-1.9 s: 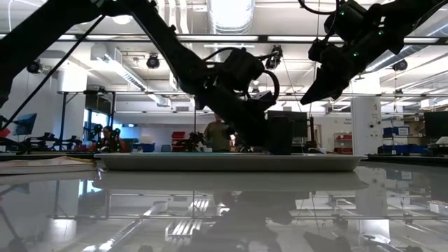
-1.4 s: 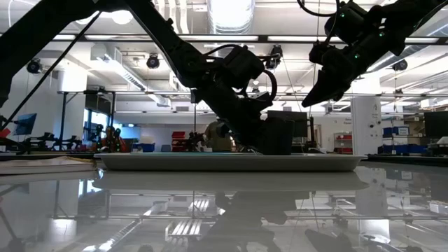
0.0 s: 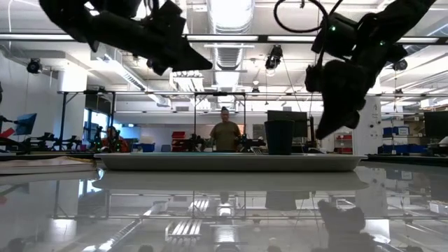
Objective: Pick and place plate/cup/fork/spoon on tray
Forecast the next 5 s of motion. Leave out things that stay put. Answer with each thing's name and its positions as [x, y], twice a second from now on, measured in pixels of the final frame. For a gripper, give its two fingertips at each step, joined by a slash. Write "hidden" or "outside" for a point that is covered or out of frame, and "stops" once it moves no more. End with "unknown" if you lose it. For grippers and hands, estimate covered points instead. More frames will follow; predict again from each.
white tray: [230, 162] [224, 162] [218, 162] [217, 162] [217, 162] [217, 162] [214, 162] [210, 162] [209, 162] [210, 162] [213, 161]
dark blue cup: [279, 137] [277, 137] [274, 137] [274, 137] [274, 137] [274, 137] [272, 137] stops
teal plate: [196, 153] [193, 153] [190, 153] stops
robot's left gripper: [211, 65]/[211, 65] [206, 68]/[206, 68] [204, 76]/[204, 76] [152, 121]/[152, 121] [78, 140]/[78, 140] [74, 156]/[74, 156] [77, 155]/[77, 155] [82, 149]/[82, 149] [85, 140]/[85, 140] [92, 129]/[92, 129] [109, 113]/[109, 113]
robot's right gripper: [319, 135]/[319, 135] [318, 166]/[318, 166] [292, 152]/[292, 152] [293, 160]/[293, 160] [292, 161]/[292, 161] [283, 156]/[283, 156] [293, 159]/[293, 159] [275, 163]/[275, 163] [275, 158]/[275, 158] [315, 163]/[315, 163] [319, 163]/[319, 163]

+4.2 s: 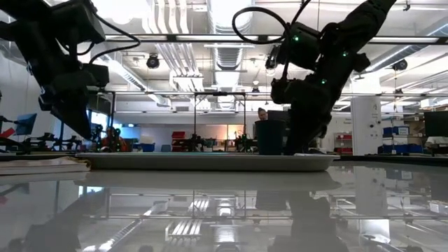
robot's left gripper: [87, 136]/[87, 136] [98, 123]/[98, 123] [122, 104]/[122, 104] [160, 55]/[160, 55] [163, 37]/[163, 37] [163, 39]/[163, 39] [162, 39]/[162, 39] [163, 40]/[163, 40] [157, 55]/[157, 55] [135, 97]/[135, 97] [100, 139]/[100, 139]
robot's right gripper: [288, 155]/[288, 155] [318, 164]/[318, 164] [318, 162]/[318, 162] [284, 144]/[284, 144] [275, 141]/[275, 141] [278, 160]/[278, 160] [268, 154]/[268, 154] [272, 155]/[272, 155] [257, 144]/[257, 145] [253, 81]/[253, 82] [256, 66]/[256, 66]

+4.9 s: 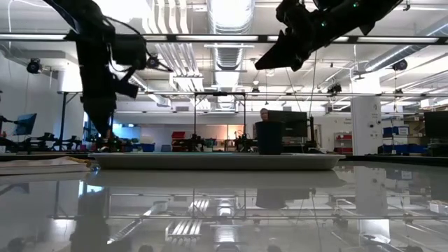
robot's left gripper: [103, 134]/[103, 134] [95, 145]/[96, 146] [100, 149]/[99, 153] [102, 153]/[100, 158] [97, 165]/[96, 168] [100, 151]/[100, 151] [108, 139]/[108, 139] [99, 157]/[100, 157] [96, 155]/[101, 158] [102, 160]/[103, 161] [110, 133]/[110, 133]

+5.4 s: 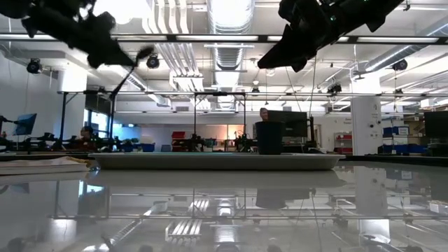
dark spoon: [132, 71] [146, 45] [165, 29] [190, 30] [207, 31] [212, 31] [211, 33] [211, 34] [214, 36] [226, 42] [251, 56]
robot's left gripper: [135, 69]/[135, 69] [142, 11]/[142, 11] [167, 10]/[167, 10] [193, 18]/[193, 18] [210, 13]/[210, 13] [212, 12]/[212, 12] [213, 17]/[213, 17] [213, 18]/[213, 18] [212, 19]/[212, 19] [210, 27]/[210, 21] [191, 26]/[191, 19]
robot's right gripper: [259, 64]/[259, 64] [251, 44]/[251, 45] [249, 33]/[249, 34] [249, 36]/[250, 36] [248, 43]/[249, 43] [233, 50]/[238, 53] [214, 41]/[222, 48] [202, 35]/[208, 39] [206, 38]/[206, 38] [216, 48]/[216, 48] [254, 62]/[254, 62]

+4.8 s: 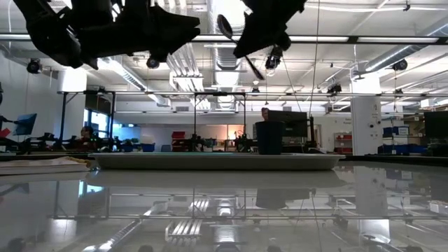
dark spoon: [239, 47] [270, 70] [302, 118] [295, 133] [282, 147] [275, 151] [279, 149] [279, 147] [281, 141] [277, 130] [276, 131]
robot's left gripper: [200, 31]/[200, 23] [181, 25]/[181, 19] [167, 18]/[167, 12] [166, 18]/[167, 14] [166, 20]/[168, 16] stops
robot's right gripper: [236, 56]/[236, 56] [267, 76]/[267, 76] [306, 122]/[306, 122] [290, 134]/[290, 134] [281, 151]/[281, 151] [274, 161]/[274, 161] [285, 166]/[285, 166] [287, 166]/[288, 167] [286, 161]/[293, 163] [285, 148]/[289, 149] [287, 149]/[287, 149]

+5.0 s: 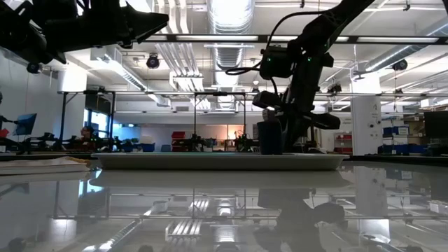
robot's right gripper: [287, 149]/[287, 149] [288, 150]/[288, 150] [287, 150]/[287, 150] [284, 149]/[284, 149] [275, 141]/[275, 141] [273, 144]/[273, 144] [275, 148]/[275, 148] [284, 159]/[284, 159] [284, 157]/[284, 157] [281, 160]/[281, 160] [285, 162]/[285, 162]

